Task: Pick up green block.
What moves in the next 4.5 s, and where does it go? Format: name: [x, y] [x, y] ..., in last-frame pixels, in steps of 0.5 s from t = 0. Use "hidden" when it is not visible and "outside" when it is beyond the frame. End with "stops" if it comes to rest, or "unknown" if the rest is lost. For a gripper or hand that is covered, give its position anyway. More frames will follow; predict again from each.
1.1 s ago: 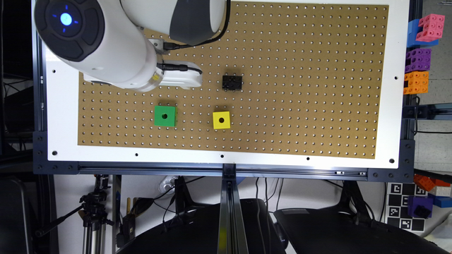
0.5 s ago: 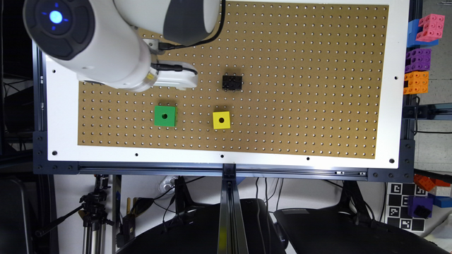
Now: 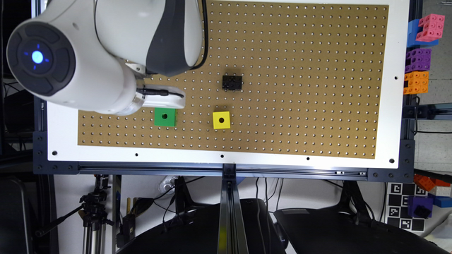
green block: [165, 116] [165, 116] [165, 116] [165, 116] [165, 116] [165, 116] [165, 116] [164, 116] [158, 116] [151, 114]
gripper: [152, 103] [152, 104] [156, 104] [159, 109] [162, 114] [163, 117] [165, 117] [164, 117] [158, 117] [150, 115]

